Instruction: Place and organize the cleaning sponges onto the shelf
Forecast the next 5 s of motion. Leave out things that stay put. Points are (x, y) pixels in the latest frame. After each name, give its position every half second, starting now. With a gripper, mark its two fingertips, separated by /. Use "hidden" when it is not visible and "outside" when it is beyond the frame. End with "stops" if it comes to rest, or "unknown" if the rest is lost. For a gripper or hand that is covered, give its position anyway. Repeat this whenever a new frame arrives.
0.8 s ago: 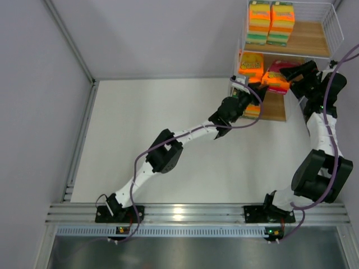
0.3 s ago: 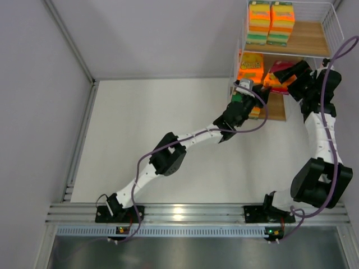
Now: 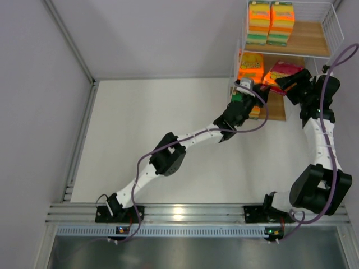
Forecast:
orange and magenta sponge box: (282, 77) (279, 72) (280, 73) (280, 74) (281, 74) (281, 71) (281, 68) stops
robot's left gripper: (262, 84)/(270, 86) (253, 91)/(263, 95) (240, 95)/(250, 100) (239, 101)/(249, 106) (236, 99)/(246, 104) (231, 100)/(240, 104) (225, 97)/(235, 101) (224, 97)/(234, 101) (224, 97)/(234, 102) (221, 98)/(231, 102) (217, 96)/(228, 100)
robot's right gripper: (276, 80)/(283, 88) (277, 77)/(283, 83) (276, 74)/(288, 84) (278, 84)/(289, 96) (283, 88)/(287, 95) (282, 86)/(284, 90) (285, 82)/(286, 83) (284, 78)/(287, 81) (282, 83)/(289, 90) (284, 84)/(286, 89) (286, 83)/(286, 84)

